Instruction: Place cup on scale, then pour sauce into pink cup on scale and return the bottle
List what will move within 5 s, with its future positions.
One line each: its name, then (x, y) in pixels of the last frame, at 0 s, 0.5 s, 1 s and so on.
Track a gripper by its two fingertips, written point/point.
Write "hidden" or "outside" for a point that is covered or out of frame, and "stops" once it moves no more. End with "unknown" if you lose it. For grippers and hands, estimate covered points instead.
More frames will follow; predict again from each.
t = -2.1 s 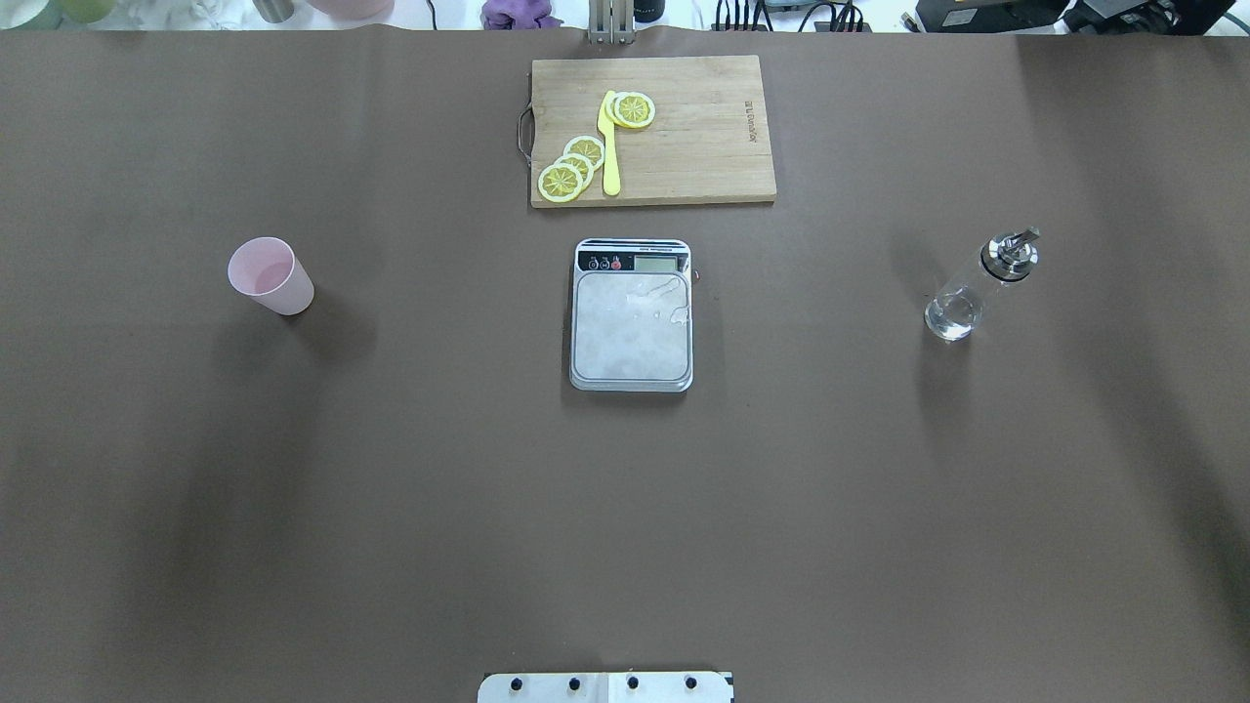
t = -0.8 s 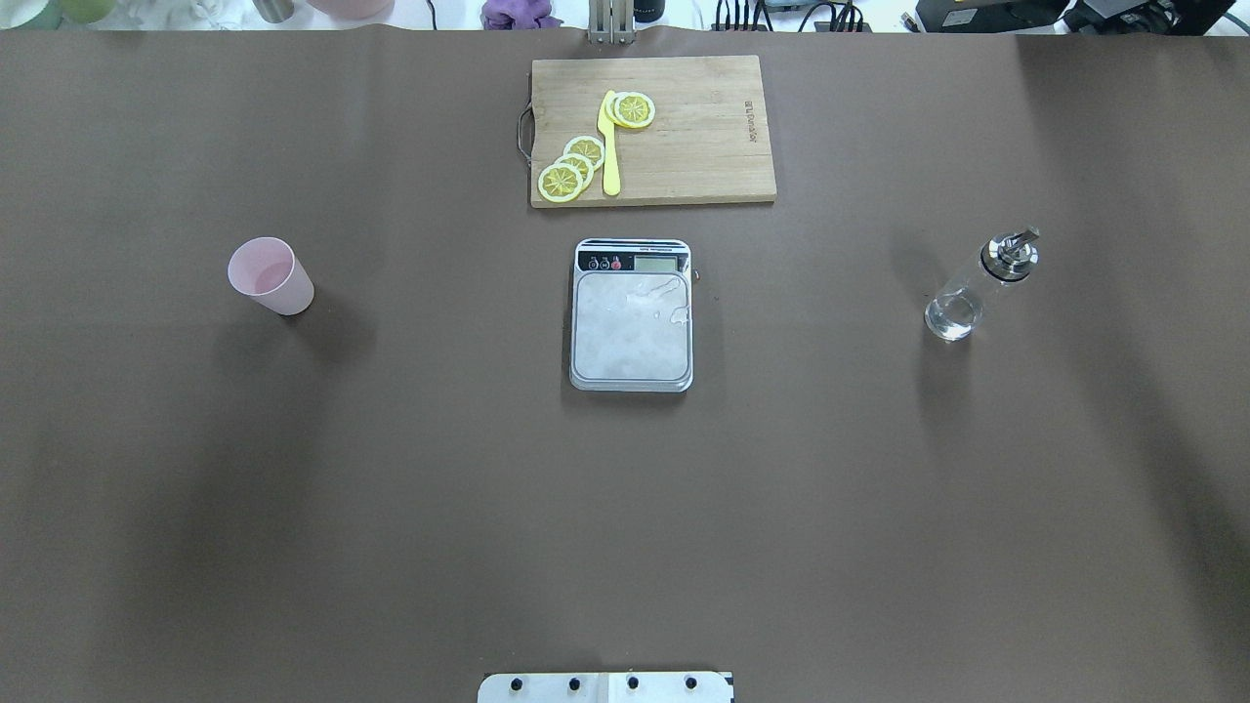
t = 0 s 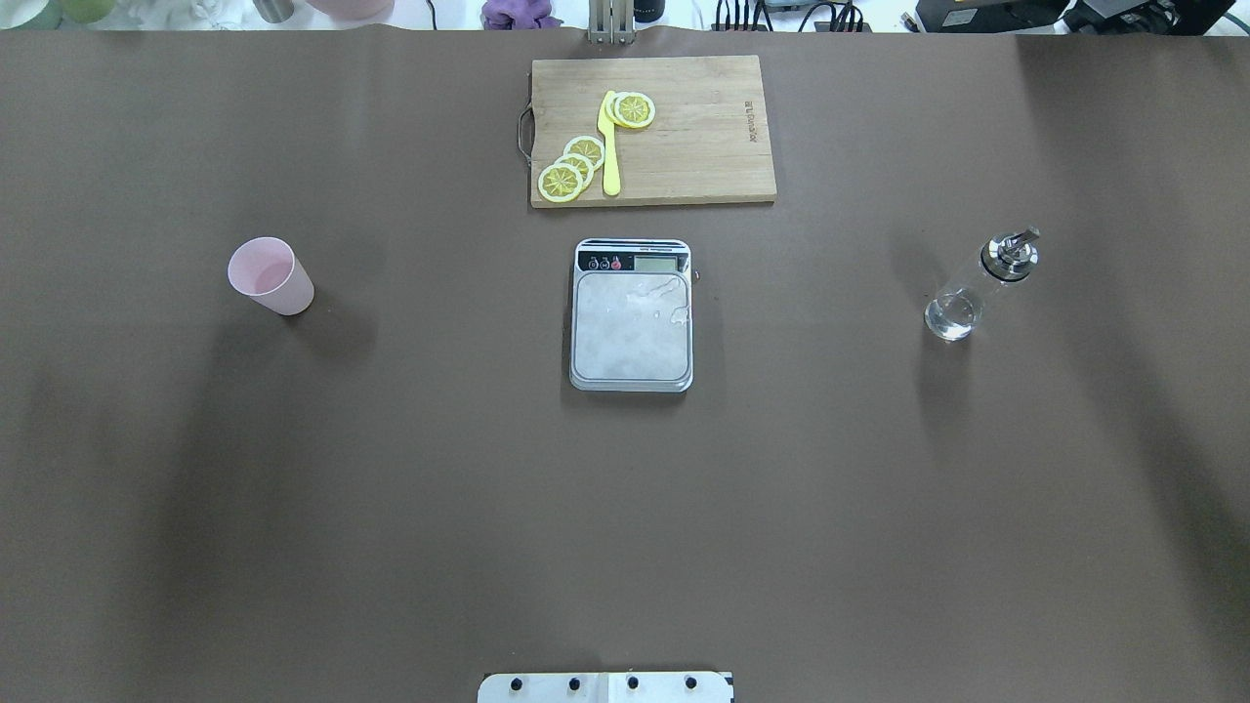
pink plastic cup: (271, 275) (271, 275) (271, 275) (271, 275) (271, 275) (274, 275) (305, 267) (363, 249) (467, 259) (604, 289) (631, 301)
left gripper: outside outside (60, 162)/(54, 168) (181, 202)/(171, 209) (235, 236)/(221, 243) (254, 256)/(242, 261) (281, 252)/(274, 257) (339, 234)/(331, 240) (448, 244)/(440, 249) (592, 273)/(584, 277) (621, 287)/(613, 291)

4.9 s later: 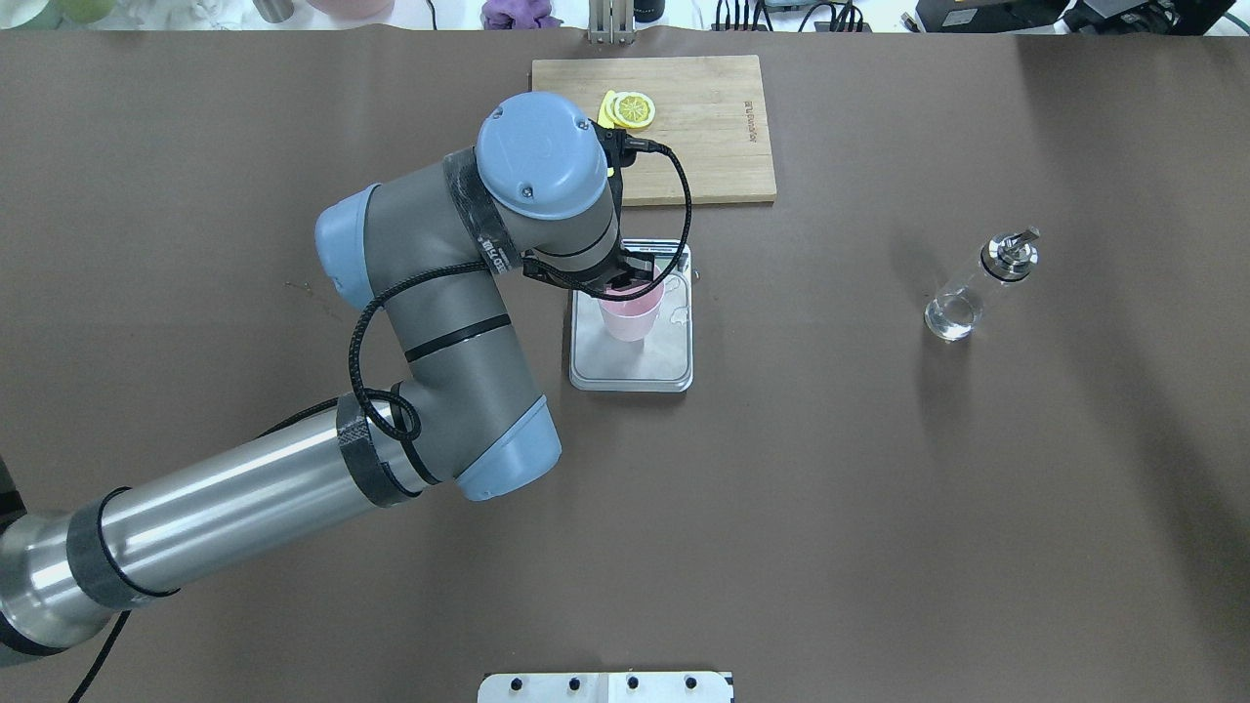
left gripper: (621, 287)/(613, 291) (621, 285)/(613, 289) (628, 283)/(619, 287) (635, 281)/(625, 285) (650, 272)/(608, 269) (608, 214)/(550, 207) (366, 144)/(326, 121) (131, 94)/(103, 72) outside outside outside
right gripper: outside outside outside outside outside outside outside (1240, 235)/(1248, 186) (1235, 257)/(1248, 205) (1211, 293)/(1243, 236) (1159, 310)/(1194, 251)

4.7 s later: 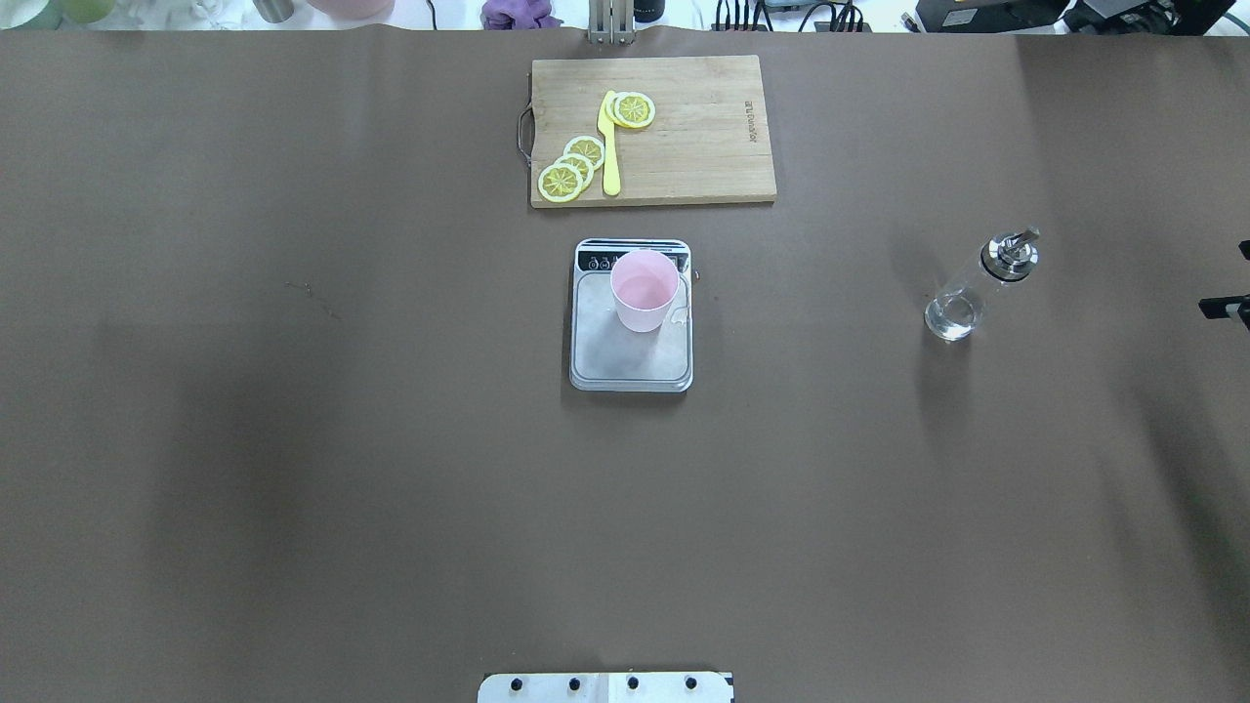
right gripper: (1201, 307)/(1240, 248) (1137, 312)/(1171, 252) (1073, 318)/(1101, 256) (1026, 320)/(1051, 258) (994, 320)/(1019, 259) (972, 319)/(997, 259) (966, 316)/(992, 256) (959, 314)/(984, 254) (953, 314)/(978, 255) (948, 313)/(968, 263) (951, 304)/(970, 263)

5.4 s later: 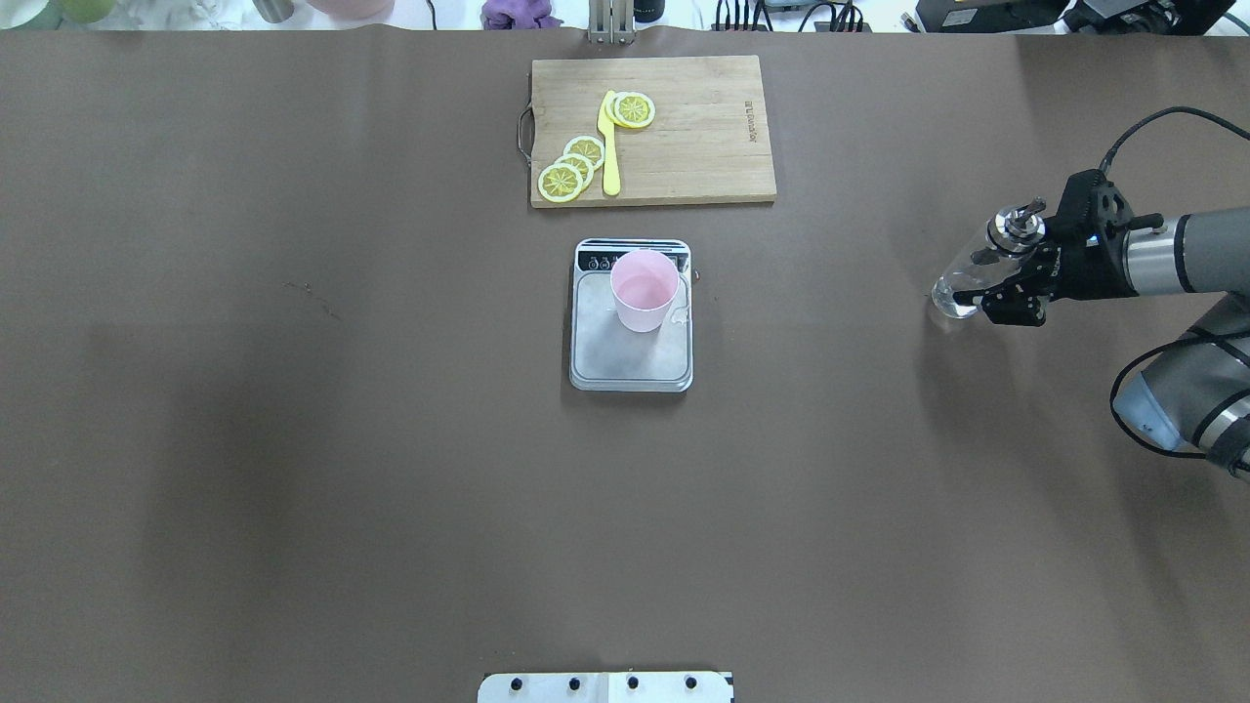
clear glass bottle with metal spout: (986, 262) (1004, 224) (992, 201) (960, 203) (913, 231) (882, 257) (860, 276) hidden hidden hidden (778, 287)
right gripper: (955, 297)/(975, 256) (970, 263)/(989, 222) (957, 242)/(980, 201) (926, 244)/(954, 201) (888, 274)/(915, 228) (872, 300)/(898, 251) (858, 321)/(882, 267) (833, 334)/(853, 277) (809, 335)/(825, 276) (798, 326)/(810, 265) (811, 320)/(824, 255)

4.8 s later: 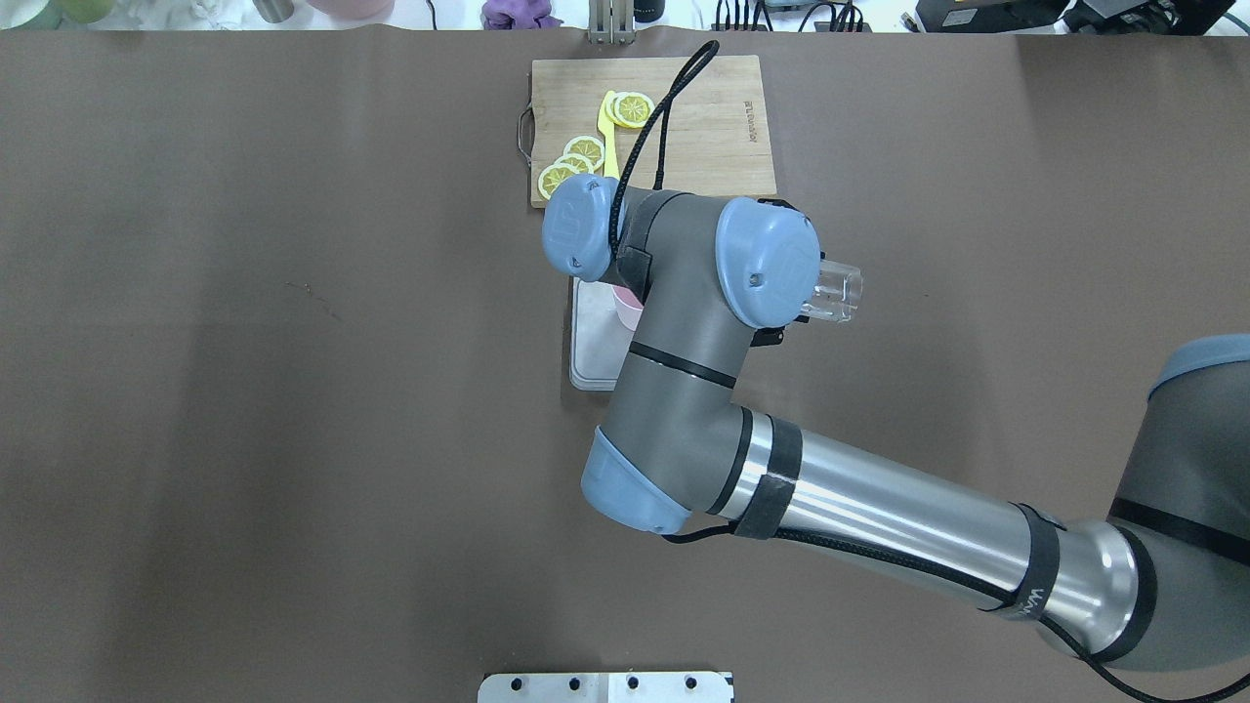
clear glass bottle with metal spout: (777, 289) (779, 284) (786, 284) (794, 285) (800, 284) (793, 278) (785, 271) (792, 265) (815, 262) (847, 263) (874, 257)
right gripper: (807, 320)/(820, 256) (817, 318)/(831, 254) (828, 320)/(841, 253) (839, 321)/(851, 252) (846, 321)/(858, 251) (838, 315)/(850, 245) (829, 309)/(842, 238) (832, 300)/(846, 233) (842, 299)/(859, 236) (854, 303)/(875, 247) (868, 296)/(893, 245)

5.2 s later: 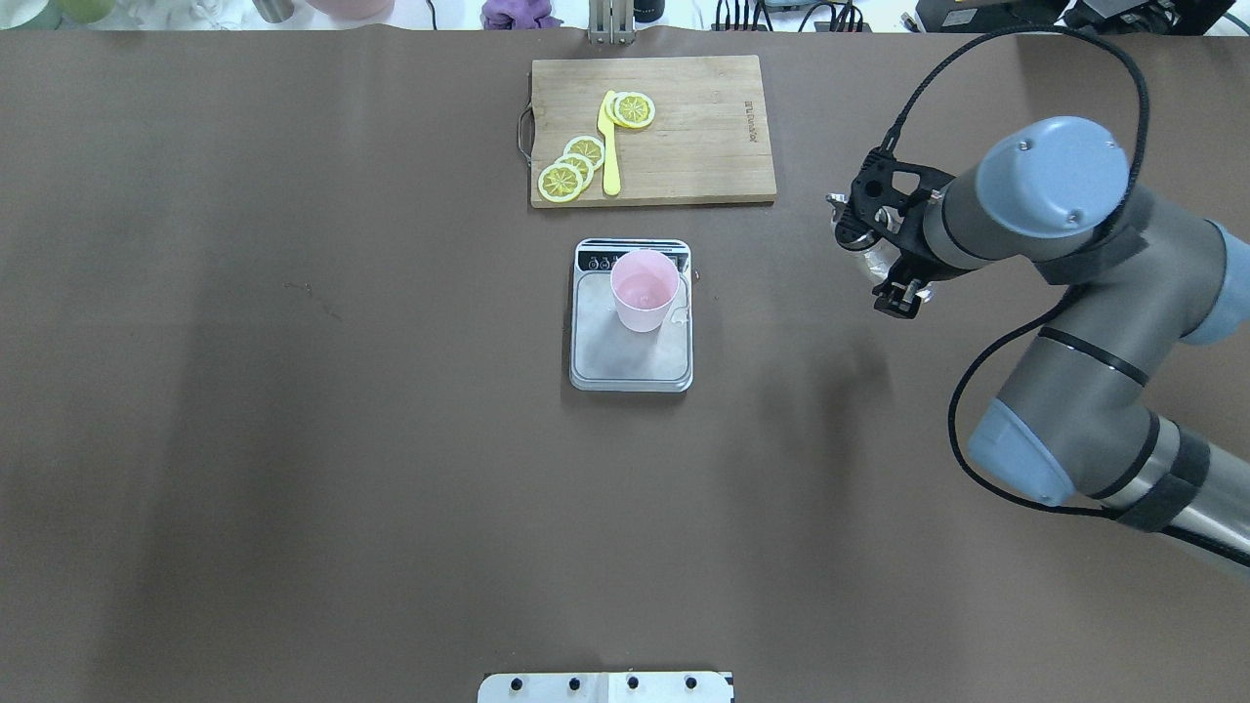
clear glass bottle with metal spout: (885, 252) (940, 273) (965, 284) (972, 295) (958, 286) (937, 277) (929, 283) (925, 292) stops
right gripper: (875, 291)/(900, 242) (921, 314)/(947, 265) (940, 325)/(961, 278) (941, 332)/(959, 287) (924, 323)/(942, 279) (904, 314)/(923, 271) (899, 319)/(916, 277) (895, 325)/(913, 284) (895, 326)/(912, 285) (895, 328)/(914, 280) (896, 331)/(917, 273)

